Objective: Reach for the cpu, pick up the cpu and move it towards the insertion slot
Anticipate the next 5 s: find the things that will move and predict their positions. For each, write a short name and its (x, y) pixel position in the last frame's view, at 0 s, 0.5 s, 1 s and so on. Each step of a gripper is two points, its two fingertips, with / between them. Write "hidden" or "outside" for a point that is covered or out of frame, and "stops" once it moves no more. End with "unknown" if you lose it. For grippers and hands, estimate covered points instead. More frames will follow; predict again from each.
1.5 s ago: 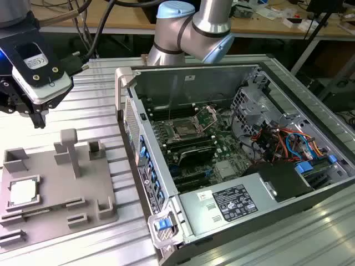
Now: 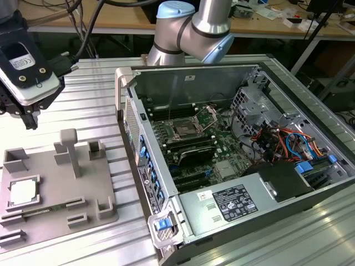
gripper: (36, 127)/(36, 127) (24, 128)/(24, 129) (10, 131)/(10, 132) (5, 135)/(1, 136) (14, 133)/outside (22, 130)/outside (22, 131)/outside (22, 131)/outside (22, 131)/outside (24, 135)/outside (25, 146)/outside

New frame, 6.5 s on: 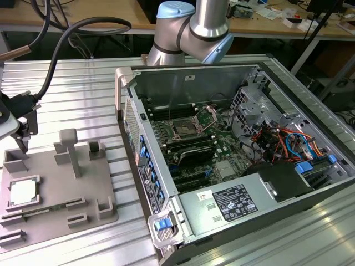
gripper: (26, 150)/outside (27, 153)/outside (28, 156)/outside (30, 160)/outside (32, 164)/outside (34, 170)/outside (34, 173)/outside (35, 174)/outside (36, 176)/outside (36, 177)/outside (36, 177)/(0, 189)

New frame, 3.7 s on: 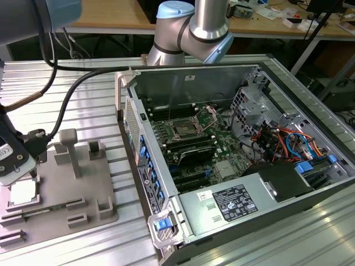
gripper: (35, 175)/outside (36, 176)/outside (36, 177)/outside (37, 178)/(1, 190) (37, 179)/(3, 192) (39, 182)/(4, 193) (40, 184)/(6, 194) (43, 184)/(2, 196) stops

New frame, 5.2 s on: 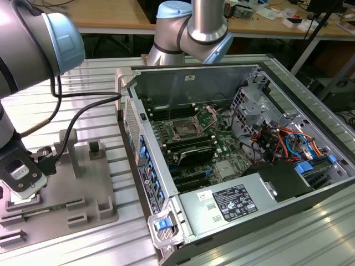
gripper: (45, 185)/(6, 197) (46, 187)/(7, 198) (46, 188)/(7, 199) (44, 189)/(10, 198) (44, 189)/(10, 198) (41, 191)/(15, 198) (40, 191)/(15, 198) (40, 190)/(15, 197) (39, 188)/(13, 195) (38, 185)/(11, 192) (37, 185)/(11, 191)

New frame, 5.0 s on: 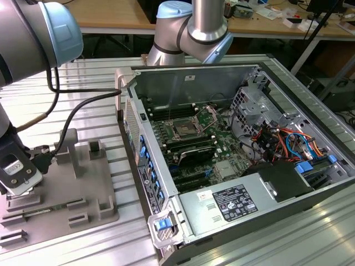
square silver CPU: (20, 186) (19, 184) (18, 183) (17, 182) (16, 180) (15, 179) (14, 178) (13, 177) (12, 176) stops
gripper: (37, 185)/(11, 191) (37, 184)/(11, 191) (36, 183)/(9, 190) (35, 181)/(8, 188) (34, 180)/(6, 186) (33, 178)/(5, 185) (32, 176)/(4, 183) (31, 175)/(3, 182) stops

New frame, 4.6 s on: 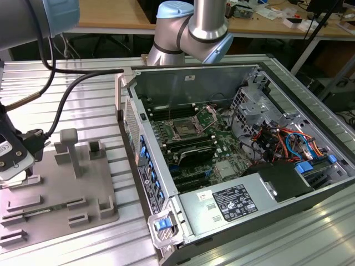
square silver CPU: (12, 175) (11, 173) (10, 172) (9, 170) (8, 168) (7, 166) (6, 164) (4, 162) (3, 159) (2, 158) (2, 156)
gripper: (31, 174)/(2, 181) (30, 173)/(1, 180) (29, 172)/outside (28, 170)/outside (27, 168)/outside (26, 166)/outside (24, 164)/outside (23, 163)/outside (22, 160)/outside (21, 159)/outside (20, 157)/outside

